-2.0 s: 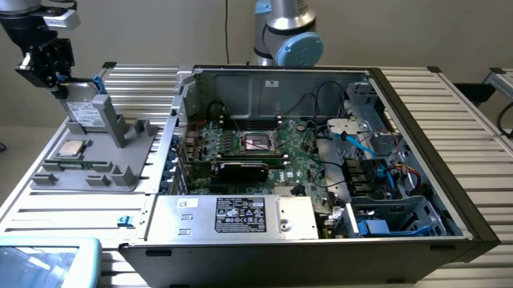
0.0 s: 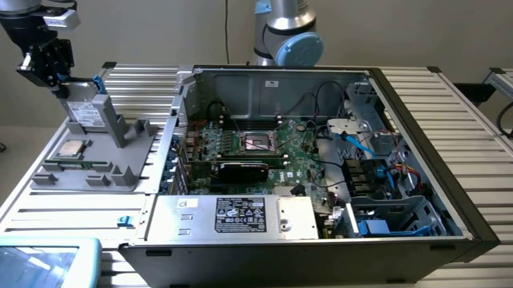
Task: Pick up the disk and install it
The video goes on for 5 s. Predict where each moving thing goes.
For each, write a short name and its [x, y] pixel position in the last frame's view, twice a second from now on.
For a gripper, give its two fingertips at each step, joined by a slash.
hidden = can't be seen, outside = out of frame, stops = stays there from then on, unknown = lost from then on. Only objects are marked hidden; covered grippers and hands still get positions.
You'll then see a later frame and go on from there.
hard disk in blue caddy: [87, 106] [87, 106] [87, 106] [87, 105] [86, 103] [85, 101] [83, 98] [81, 93] [79, 88] [77, 83] [73, 73]
gripper: [58, 100]/[64, 92] [58, 100]/[64, 92] [58, 99]/[64, 92] [57, 98]/[64, 91] [56, 96]/[63, 89] [55, 94]/[62, 86] [53, 91]/[60, 83] [51, 86]/[58, 79] [49, 82]/[56, 75] [44, 75]/[52, 68] [39, 65]/[47, 58]

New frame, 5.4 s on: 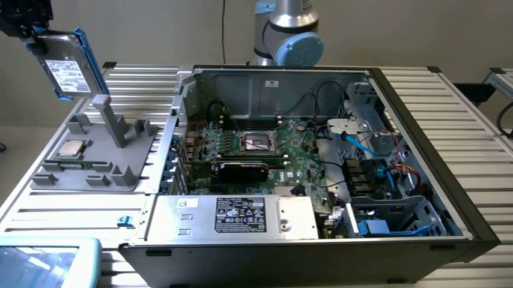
hard disk in blue caddy: [70, 66] [67, 60] [65, 54] [63, 48] [68, 44] [76, 41] [85, 36] [90, 32] [91, 30] [92, 30] [96, 25]
gripper: [34, 56]/[43, 49] [29, 45]/[38, 38] [26, 35]/[35, 29] [26, 35]/[35, 29] [32, 33]/[41, 26] [41, 27]/[50, 21] [52, 22]/[60, 16] [56, 18]/[65, 12] [57, 15]/[65, 9] [57, 15]/[65, 9] [61, 10]/[69, 5]

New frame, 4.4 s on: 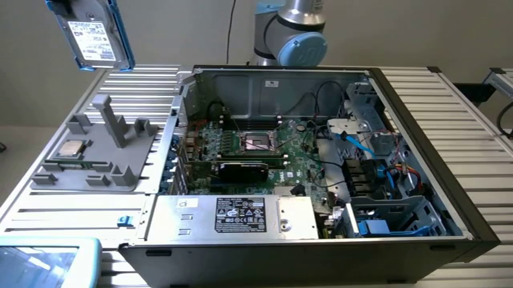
hard disk in blue caddy: [91, 30] [95, 26] [100, 22] [105, 18] [110, 15] [115, 12] [121, 9] [128, 7] [136, 6] [145, 4] [155, 1]
gripper: [57, 15]/[65, 9] [60, 12]/[68, 6] [66, 4]/outside [66, 3]/outside [68, 1]/outside outside outside outside outside outside outside

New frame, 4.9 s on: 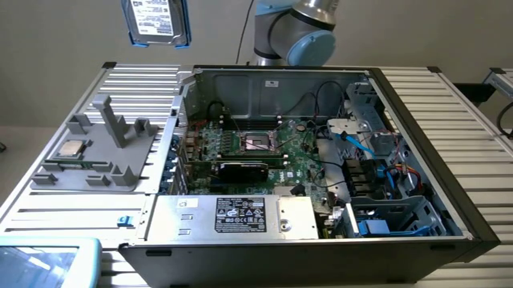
hard disk in blue caddy: [155, 2] [158, 0] [161, 0] [163, 0] [167, 0] [171, 0] [175, 0] [179, 0] [182, 0] [188, 0] [196, 0]

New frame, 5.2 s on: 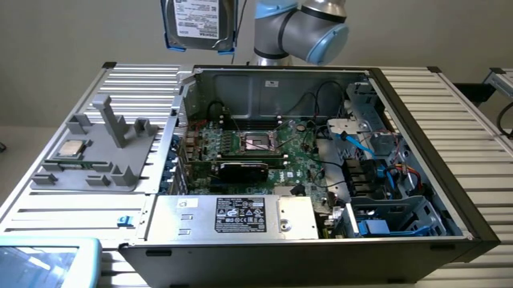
hard disk in blue caddy: [200, 0] [211, 1] [223, 1] [229, 2] [229, 2] [233, 3] [239, 5] [250, 8] [263, 11] [277, 14] [286, 16]

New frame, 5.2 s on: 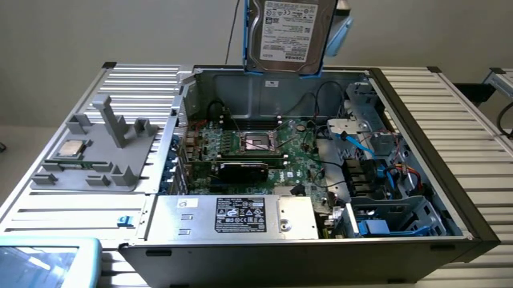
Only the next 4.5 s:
hard disk in blue caddy: [290, 17] [300, 18] [311, 20] [325, 23] [335, 26] [345, 29] [354, 33] [363, 36] [375, 39] [387, 41]
gripper: outside outside outside outside outside [330, 3]/outside [331, 3]/outside [343, 6]/outside [357, 9]/outside [370, 11]/[361, 2]

